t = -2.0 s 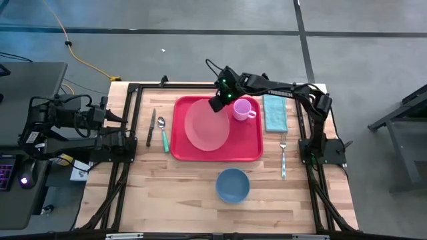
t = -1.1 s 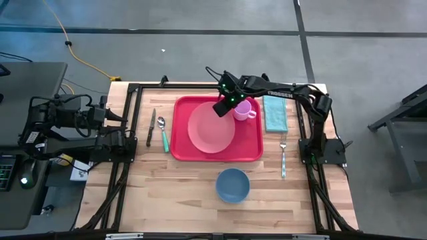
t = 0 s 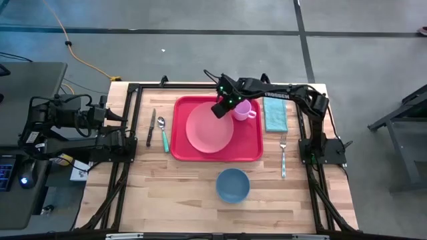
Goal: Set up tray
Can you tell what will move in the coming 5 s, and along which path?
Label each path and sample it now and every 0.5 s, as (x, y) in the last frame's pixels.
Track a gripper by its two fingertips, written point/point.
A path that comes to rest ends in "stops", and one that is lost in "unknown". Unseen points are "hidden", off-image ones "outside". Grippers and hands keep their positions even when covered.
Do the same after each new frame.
pink plate: (209, 127) (211, 127) (209, 133) (209, 127) (207, 130) (204, 133) (201, 135) (198, 137) (195, 138) stops
robot's right gripper: (220, 108)/(220, 108) (221, 108)/(221, 108) (220, 114)/(220, 114) (221, 109)/(221, 109) (218, 113)/(218, 113) (216, 114)/(216, 114) (212, 117)/(212, 117) (209, 112)/(209, 112) (207, 120)/(207, 120) (200, 118)/(202, 116) (196, 113)/(201, 109)

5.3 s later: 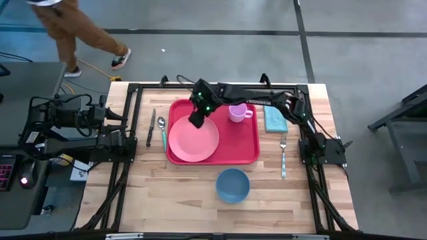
robot's right gripper: (189, 121)/(192, 117) (219, 123)/(222, 118) (214, 121)/(217, 117) (208, 137)/(208, 136) (220, 143)/(220, 143) (237, 131)/(237, 131) (223, 142)/(223, 142) (218, 139)/(222, 138) (214, 140)/(219, 139) (214, 144)/(218, 143) (214, 144)/(218, 143)

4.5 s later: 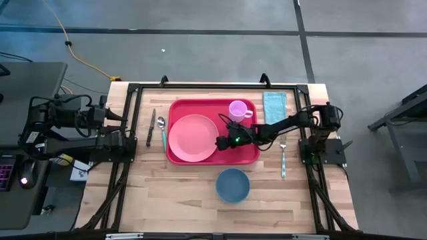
pink plate: (193, 138) (193, 138) (193, 138) (192, 137) (194, 137) (202, 137) (211, 137) (217, 137) (222, 136) stops
robot's right gripper: (214, 144)/(218, 143) (214, 144)/(218, 143) (214, 142)/(218, 141) (210, 142)/(214, 142) (213, 142)/(213, 142) (222, 137)/(222, 137) (233, 139)/(233, 139) (239, 142)/(239, 142) (245, 134)/(245, 134) (243, 131)/(243, 131) (240, 131)/(245, 130)

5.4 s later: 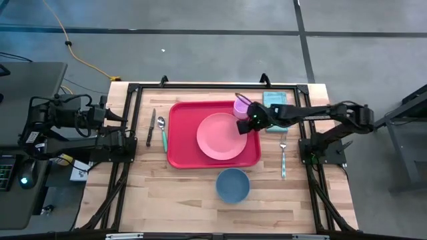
blue bowl: (233, 185) (233, 185) (233, 185) (233, 185) (233, 185) (233, 185) (233, 185) (232, 185) (230, 186) (225, 167) (225, 127)
robot's right gripper: (239, 128)/(245, 126) (246, 119)/(248, 117) (248, 138)/(250, 134) (251, 154)/(256, 149) (247, 171)/(252, 166) (244, 182)/(251, 177) (243, 183)/(250, 180) (244, 182)/(246, 181) (243, 182)/(243, 182) (238, 161)/(238, 161) (238, 123)/(238, 123)

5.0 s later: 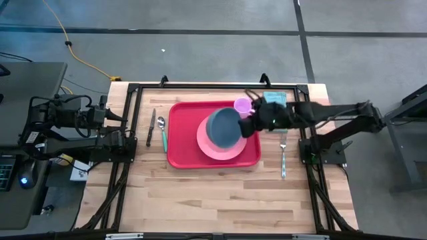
blue bowl: (225, 127) (233, 109) (226, 117) (222, 126) (221, 129) (221, 131) (220, 132) stops
robot's right gripper: (238, 123)/(238, 123) (247, 103)/(247, 103) (238, 112)/(238, 112) (234, 117)/(234, 117) (231, 121)/(231, 121) (230, 121)/(230, 121) (231, 123)/(231, 123) (232, 124)/(232, 124) (232, 124)/(233, 122) (232, 124)/(237, 118) (241, 108)/(246, 103)

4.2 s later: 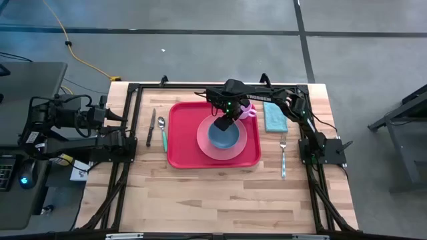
robot's right gripper: (231, 124)/(234, 120) (232, 120)/(237, 115) (252, 97)/(257, 92) (263, 101)/(272, 95) (275, 124)/(284, 120) (264, 119)/(273, 116) (263, 112)/(272, 109) (261, 116)/(270, 113) (259, 116)/(267, 114) (260, 119)/(269, 116) (262, 121)/(269, 118)

